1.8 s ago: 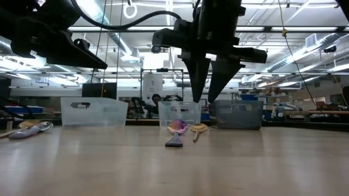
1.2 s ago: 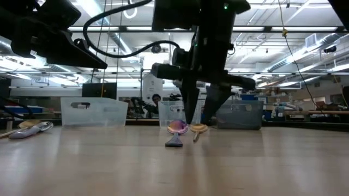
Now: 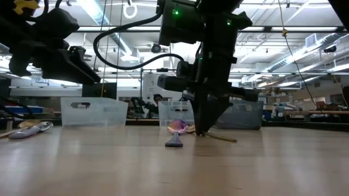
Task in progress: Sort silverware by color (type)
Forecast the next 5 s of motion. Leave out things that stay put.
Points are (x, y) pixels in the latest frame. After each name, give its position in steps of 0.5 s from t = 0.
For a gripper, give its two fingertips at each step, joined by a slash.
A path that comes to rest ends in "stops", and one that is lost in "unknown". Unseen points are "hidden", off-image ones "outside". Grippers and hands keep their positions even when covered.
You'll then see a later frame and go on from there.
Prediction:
small gold spoon: (208, 134) (221, 133) (224, 119) (215, 96) (207, 73) (201, 59) (187, 60) (181, 58) (179, 70) (177, 75) (180, 84)
robot's left gripper: (100, 80)/(94, 82) (97, 82)/(91, 84) (96, 82)/(91, 84) (96, 82)/(90, 85) (109, 69)/(106, 72) (111, 70)/(110, 73) (111, 69)/(110, 72) (109, 69)/(111, 71) (110, 70)/(112, 72) stops
robot's right gripper: (206, 142)/(209, 142) (216, 134)/(216, 134) (217, 120)/(217, 120) (212, 97)/(212, 97) (206, 71)/(206, 71) (196, 59)/(196, 59) (184, 60)/(184, 60) (179, 57)/(179, 57) (178, 68)/(178, 68) (175, 73)/(175, 73) (179, 83)/(179, 83)

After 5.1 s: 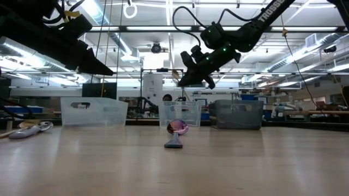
small gold spoon: (181, 87) (178, 97) (183, 109) (183, 117) stops
robot's left gripper: (110, 72)/(113, 73) (110, 72)/(113, 73) (111, 72)/(113, 73) (111, 72)/(113, 73) (111, 72)/(113, 73) (110, 73)/(112, 74) (111, 75)/(112, 75) (97, 85)/(98, 81) (84, 87)/(88, 80) (86, 84)/(92, 79) (38, 97)/(51, 95)
robot's right gripper: (179, 84)/(179, 84) (176, 95)/(176, 95) (181, 107)/(182, 107) (180, 106)/(183, 108) (180, 106)/(183, 108) (181, 97)/(183, 98) (186, 81)/(189, 83) (179, 65)/(181, 67) (172, 72)/(175, 73) (168, 93)/(171, 93) (177, 89)/(179, 88)

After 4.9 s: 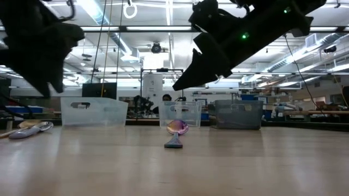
silver spoon with grey handle: (32, 130) (32, 130) (32, 130) (32, 130) (29, 131) (42, 119) (66, 98) (87, 82) (94, 83) (96, 93) (94, 108)
robot's left gripper: (50, 95)/(61, 92) (24, 114)/(38, 114) (34, 118)/(47, 119) (32, 127)/(46, 127) (32, 133)/(41, 133) (49, 126)/(52, 126) (78, 98)/(80, 97) (93, 82)/(95, 82) (103, 75)/(104, 74) (107, 89)/(108, 89) (94, 109)/(96, 109)
robot's right gripper: (175, 88)/(177, 87) (179, 90)/(180, 89) (178, 90)/(180, 89) (178, 90)/(180, 90) (178, 90)/(179, 90) (177, 91)/(179, 90) (177, 91)/(178, 90) (177, 91)/(178, 90) (177, 92)/(179, 91) (181, 97)/(182, 96) (180, 95)/(181, 95)

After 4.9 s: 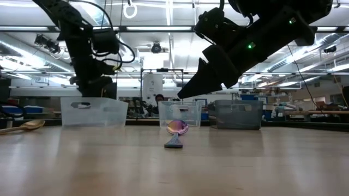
silver spoon with grey handle: (94, 106) (94, 114) (94, 121) stops
robot's left gripper: (96, 106)/(98, 106) (90, 111)/(94, 112) (100, 86)/(105, 86) (53, 88)/(61, 85) (11, 107)/(23, 107) (6, 126)/(18, 127) (3, 119)/(14, 120) outside/(2, 130) outside outside outside/(1, 132)
robot's right gripper: (180, 95)/(181, 95) (180, 95)/(181, 95) (180, 95)/(182, 94) (179, 94)/(181, 93) (177, 92)/(178, 91) (176, 91)/(177, 91) (175, 90)/(177, 90) stops

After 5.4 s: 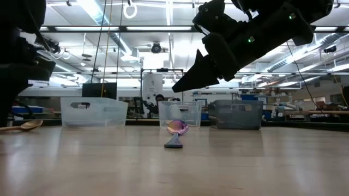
copper spoon: (16, 127) (17, 127) (19, 128) (23, 128) (31, 126) (61, 115) (91, 105) (117, 95) (137, 86) (154, 74) (163, 59)
long gold spoon: (16, 128) (18, 128) (20, 129) (22, 129) stops
robot's left gripper: outside outside outside/(2, 134) outside outside (35, 111)/(35, 111) (88, 105)/(88, 104) (112, 99)/(112, 98) (135, 91)/(136, 91) (153, 77)/(154, 76) (163, 60)/(164, 60)
robot's right gripper: (174, 89)/(176, 89) (174, 89)/(176, 89) (174, 89)/(176, 89) (174, 89)/(176, 89) (174, 88)/(175, 88) (173, 88)/(175, 88) (173, 87)/(175, 87) (173, 87)/(175, 87) (177, 89)/(179, 88) (176, 88)/(178, 88) (196, 66)/(199, 68)

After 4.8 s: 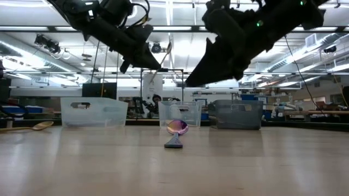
copper spoon: (161, 63) (167, 52) (172, 40) (178, 29) (179, 26) (180, 22) (180, 22) (179, 30) (178, 40) (178, 50) (178, 73)
robot's left gripper: (159, 68)/(160, 67) (167, 53)/(168, 52) (172, 41)/(172, 40) (180, 34)/(180, 34) (182, 31)/(182, 31) (183, 24)/(184, 23) (184, 25)/(184, 24) (177, 37)/(181, 32) (163, 57)/(168, 55) (155, 59)/(159, 57) (138, 68)/(142, 67)
robot's right gripper: (187, 85)/(189, 86) (205, 45)/(207, 47) (190, 37)/(197, 41) (181, 41)/(188, 45) (180, 39)/(186, 42) (179, 33)/(181, 35) (180, 35)/(180, 35) (181, 41)/(181, 41) (184, 48)/(184, 48) (183, 59)/(183, 59) (179, 83)/(180, 83)

